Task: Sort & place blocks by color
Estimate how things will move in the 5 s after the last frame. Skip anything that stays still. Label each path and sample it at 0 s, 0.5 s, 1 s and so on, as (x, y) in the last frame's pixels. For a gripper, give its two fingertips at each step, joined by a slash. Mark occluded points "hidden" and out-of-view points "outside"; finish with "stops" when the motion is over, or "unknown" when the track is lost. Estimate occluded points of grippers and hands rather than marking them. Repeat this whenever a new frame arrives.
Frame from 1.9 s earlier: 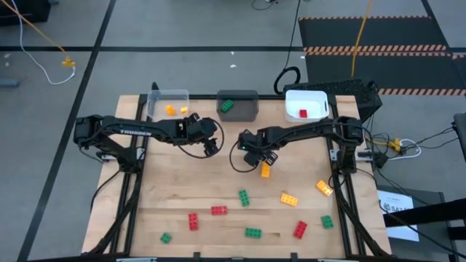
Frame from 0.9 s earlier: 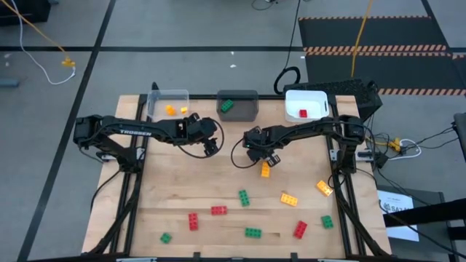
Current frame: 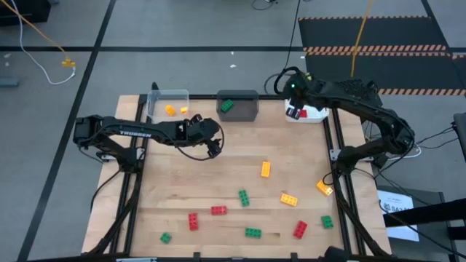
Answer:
robot's right gripper: (293, 98)/(296, 93) (297, 104)/(300, 100) (302, 109)/(305, 105) (301, 110)/(308, 103) (300, 108)/(308, 101) (294, 125)/(299, 116) (281, 158)/(281, 147) (268, 174)/(263, 165) stops

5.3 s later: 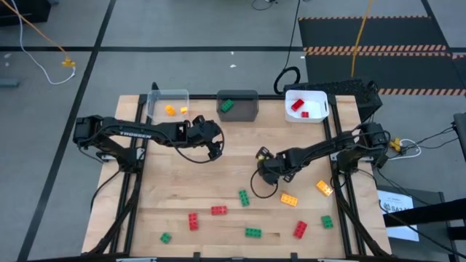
yellow long brick: hidden (251, 157) (256, 151) (253, 160) (251, 167) (249, 169) (247, 170) (246, 171) (242, 168) (228, 143) hidden
robot's left gripper: (218, 131)/(223, 141) (220, 130)/(225, 141) (235, 138)/(237, 151) (241, 153)/(237, 164) (243, 159)/(239, 170) (248, 165)/(243, 176) (249, 164)/(244, 176) (248, 167)/(246, 172) (244, 163)/(243, 168) (230, 145)/(230, 150) (208, 110)/(210, 114)
robot's right gripper: (269, 166)/(265, 162) (251, 159)/(249, 153) (257, 154)/(257, 148) (253, 165)/(253, 159) (253, 173)/(251, 167) (248, 174)/(247, 169) (246, 174)/(244, 168) (245, 174)/(244, 169) (244, 173)/(242, 164) (249, 167)/(247, 156) (253, 170)/(251, 159)

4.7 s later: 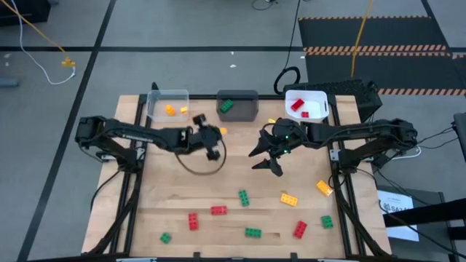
yellow long brick: (221, 131) hidden hidden hidden hidden hidden (165, 104) stops
robot's left gripper: (218, 129)/(220, 134) (197, 97)/(200, 100) (177, 93)/(181, 95) (170, 97)/(174, 99) (169, 99)/(174, 102) (175, 97)/(180, 100) (202, 126)/(205, 132) (218, 161)/(218, 169) (230, 177)/(230, 184) (235, 180)/(233, 187) (243, 185)/(241, 192)
robot's right gripper: (252, 168)/(249, 157) (255, 171)/(252, 161) (255, 173)/(253, 163) (255, 173)/(253, 163) (255, 173)/(253, 163) (255, 173)/(253, 163) (255, 173)/(253, 163) (256, 174)/(253, 163) (261, 183)/(258, 173) (259, 188)/(256, 176) (280, 192)/(281, 181)

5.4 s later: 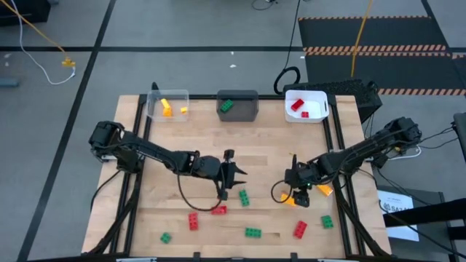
yellow long brick: (289, 199) (289, 199) (289, 199) (288, 194) (280, 180) (265, 171) (256, 178) (251, 175) (246, 174) stops
robot's left gripper: (247, 175)/(246, 183) (247, 174)/(246, 181) (246, 174)/(245, 182) (245, 174)/(244, 182) (245, 172)/(244, 180) (248, 169)/(247, 176) (248, 167)/(245, 172) (250, 168)/(245, 178) (250, 168)/(246, 176) (247, 170)/(245, 174) (245, 164)/(244, 168)
robot's right gripper: (292, 198)/(293, 187) (290, 206)/(291, 195) (290, 205)/(291, 194) (291, 191)/(292, 186) (281, 182)/(282, 176) (265, 175)/(265, 169) (256, 182)/(255, 176) (250, 176)/(250, 170) (246, 179)/(245, 173) (246, 181)/(245, 175) (246, 179)/(244, 170)

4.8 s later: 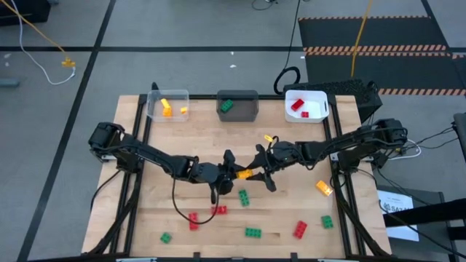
yellow long brick: (244, 174) (241, 164) (225, 138) (202, 108) hidden hidden hidden hidden hidden (179, 105) (178, 103)
robot's left gripper: (246, 168)/(245, 172) (243, 161)/(243, 165) (223, 133)/(225, 137) (194, 104)/(197, 108) (172, 93)/(175, 96) (172, 101)/(175, 105) (170, 100)/(178, 108) (184, 109)/(190, 115) (191, 109)/(196, 114) (192, 125)/(196, 130) (181, 120)/(185, 124)
robot's right gripper: (245, 180)/(244, 172) (248, 178)/(246, 168) (252, 174)/(252, 164) stops

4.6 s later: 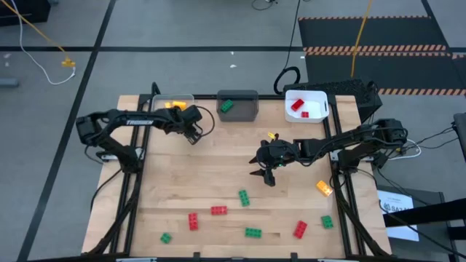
red long brick: (193, 221) (193, 221) (193, 221) (193, 221) (193, 221) (193, 221) (193, 221) (193, 221) (193, 221) hidden (197, 204)
robot's left gripper: (188, 125)/(192, 129) (181, 120)/(185, 124) (190, 122)/(194, 127) (211, 147)/(213, 154) (206, 180)/(207, 187) (204, 197)/(206, 208) (196, 213)/(198, 226) (188, 218)/(194, 222) (186, 222)/(193, 227) (182, 213)/(191, 219) (183, 201)/(192, 207)
robot's right gripper: (249, 174)/(249, 163) (249, 174)/(249, 164) (250, 173)/(250, 163) (249, 173)/(248, 162) (249, 173)/(248, 162) (252, 173)/(251, 162) (258, 183)/(255, 171) (258, 181)/(256, 169) (260, 183)/(257, 172) (262, 191)/(259, 179) (264, 193)/(260, 182)

